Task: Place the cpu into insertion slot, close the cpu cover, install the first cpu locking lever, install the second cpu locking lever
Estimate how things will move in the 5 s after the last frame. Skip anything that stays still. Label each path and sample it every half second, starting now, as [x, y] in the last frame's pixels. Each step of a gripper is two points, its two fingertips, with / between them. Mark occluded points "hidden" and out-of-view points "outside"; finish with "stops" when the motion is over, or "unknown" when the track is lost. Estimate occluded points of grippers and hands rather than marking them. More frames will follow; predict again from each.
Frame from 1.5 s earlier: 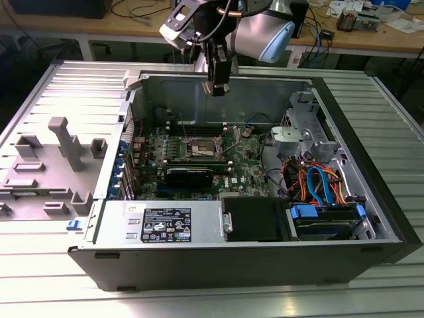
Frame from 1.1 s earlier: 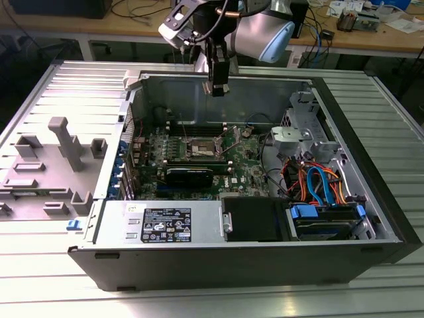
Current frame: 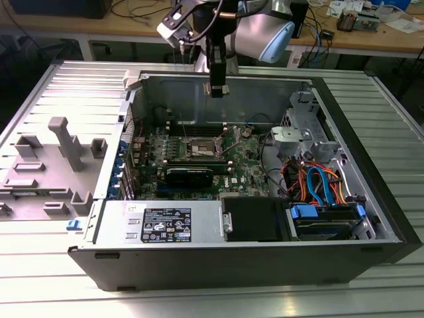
silver square CPU: [217, 89] [215, 90] [214, 90] [213, 91] [211, 92] [211, 92] [211, 93] [211, 95] [211, 99] stops
gripper: [217, 96]/[215, 83] [216, 97]/[215, 84] [213, 98]/[212, 85] [211, 99]/[210, 86] [210, 99]/[210, 86] [210, 99]/[210, 86] [210, 99]/[209, 86] [210, 103]/[209, 90] [210, 106]/[209, 93] stops

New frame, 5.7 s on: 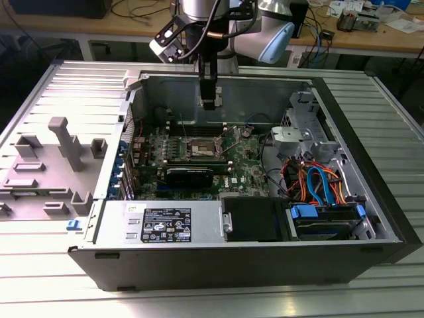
silver square CPU: [210, 102] [210, 102] [210, 103] [210, 103] [210, 103] [210, 104] [210, 105] [209, 108] [209, 111] [208, 113] [207, 116]
gripper: [209, 108]/[210, 95] [209, 109]/[210, 96] [209, 109]/[209, 96] [209, 110]/[209, 96] [209, 110]/[209, 97] [209, 110]/[209, 97] [209, 111]/[209, 98] [209, 114]/[209, 101] [209, 117]/[208, 104] [207, 119]/[207, 106] [207, 122]/[206, 109]

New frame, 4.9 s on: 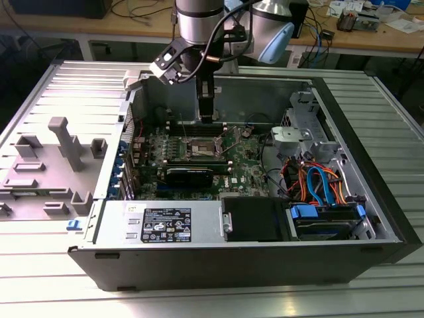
silver square CPU: [207, 115] [207, 118] [206, 121] [205, 125] [205, 128] [204, 131] [203, 134] [203, 135] [203, 137] stops
gripper: [207, 122]/[206, 109] [207, 125]/[206, 111] [206, 127]/[205, 114] [205, 132]/[205, 118] [205, 135]/[204, 121] [204, 138]/[203, 125] [204, 140]/[203, 127] [203, 143]/[203, 130] [203, 144]/[203, 130] stops

